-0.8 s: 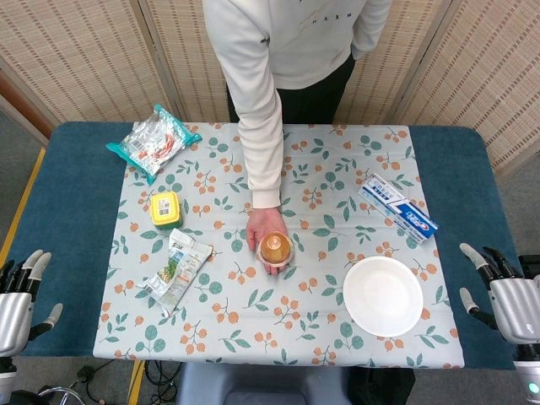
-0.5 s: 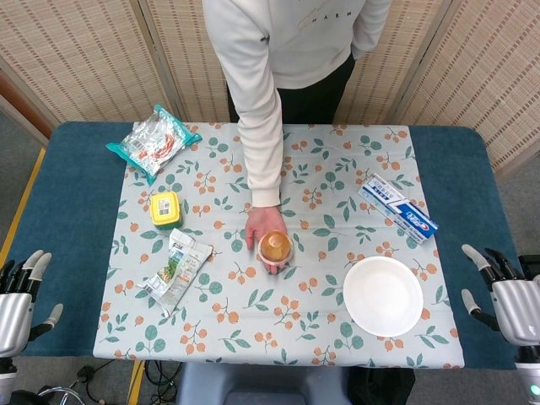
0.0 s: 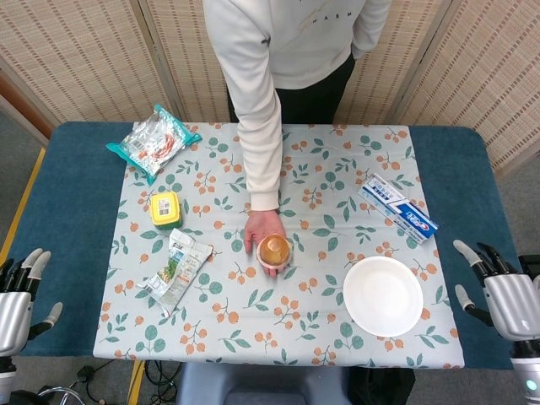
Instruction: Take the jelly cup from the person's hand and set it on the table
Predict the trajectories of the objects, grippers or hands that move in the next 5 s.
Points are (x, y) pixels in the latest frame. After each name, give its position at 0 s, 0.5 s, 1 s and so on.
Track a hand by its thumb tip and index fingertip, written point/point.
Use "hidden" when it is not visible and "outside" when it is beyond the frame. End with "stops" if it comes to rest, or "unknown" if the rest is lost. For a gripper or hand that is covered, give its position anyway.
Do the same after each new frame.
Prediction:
orange jelly cup: (274, 251) (273, 251) (275, 252) (275, 253) (274, 253) (275, 251) (287, 240) (326, 227) (339, 229) stops
left robot hand: (59, 304)/(48, 252) (60, 305)/(48, 254) (57, 308)/(45, 256) (53, 310)/(41, 259) (49, 312)/(36, 261) (47, 314)/(33, 262) (48, 312)/(35, 262) (52, 312)/(40, 260) (54, 312)/(42, 261) (56, 310)/(45, 259) (61, 305)/(51, 255)
right robot hand: (458, 286)/(456, 241) (401, 289)/(387, 230) (345, 284)/(311, 231) (305, 278)/(263, 232) (286, 273)/(253, 237) (280, 267)/(259, 239) (296, 259)/(275, 229) (332, 246)/(313, 215) (345, 246)/(326, 212) (370, 245)/(350, 202) (415, 252)/(402, 212)
person's hand: (248, 251)/(267, 273) (246, 251)/(265, 274) (247, 253)/(267, 275) (247, 254)/(268, 275) (245, 253)/(268, 275) (241, 252)/(267, 274) (240, 250)/(269, 273) stops

